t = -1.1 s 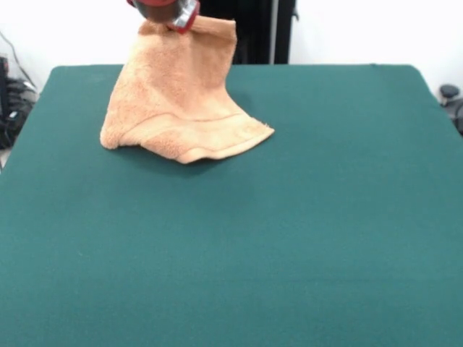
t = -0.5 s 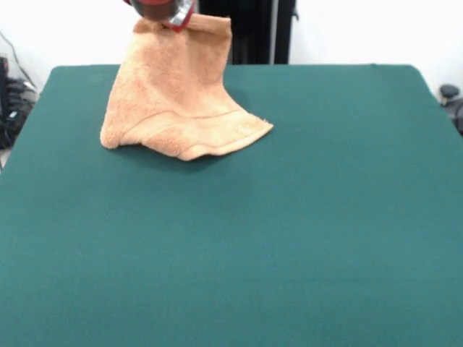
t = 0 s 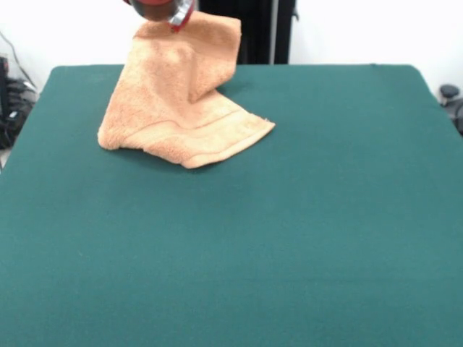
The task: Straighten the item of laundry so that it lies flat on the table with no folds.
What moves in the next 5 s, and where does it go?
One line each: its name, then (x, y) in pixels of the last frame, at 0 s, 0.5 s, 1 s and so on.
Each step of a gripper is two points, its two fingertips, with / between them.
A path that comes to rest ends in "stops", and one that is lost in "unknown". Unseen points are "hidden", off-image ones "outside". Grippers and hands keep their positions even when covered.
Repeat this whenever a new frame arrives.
orange towel: (179, 97) (179, 97) (179, 97) (179, 97) (179, 97) (179, 97) (179, 97) (182, 99) (185, 101) (186, 103) (177, 132)
gripper: (169, 30)/(148, 17) (169, 30)/(148, 17) (171, 19)/(150, 5) outside (173, 0)/outside (136, 111)/(113, 95) (153, 128)/(132, 112) (173, 143)/(153, 129) (182, 148)/(162, 134) (176, 158)/(155, 145) (148, 200)/(120, 191)

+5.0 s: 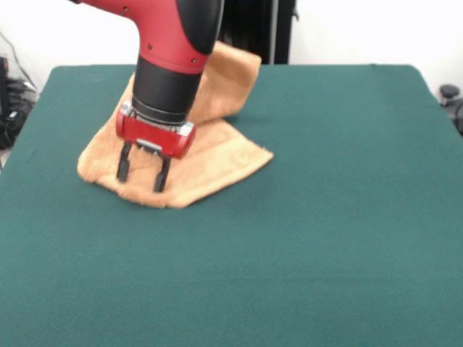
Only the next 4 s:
orange towel: (177, 132) (176, 141) (176, 140) (178, 131) (192, 119) (204, 120) (206, 121) (214, 118) (222, 111)
gripper: (149, 196)/(122, 186) (169, 213)/(136, 206) (193, 200)/(159, 195) (168, 195)/(141, 189) (195, 152)/(172, 146) (211, 155)/(188, 150) (215, 156)/(192, 151) (227, 154)/(204, 149) (249, 138)/(226, 134)

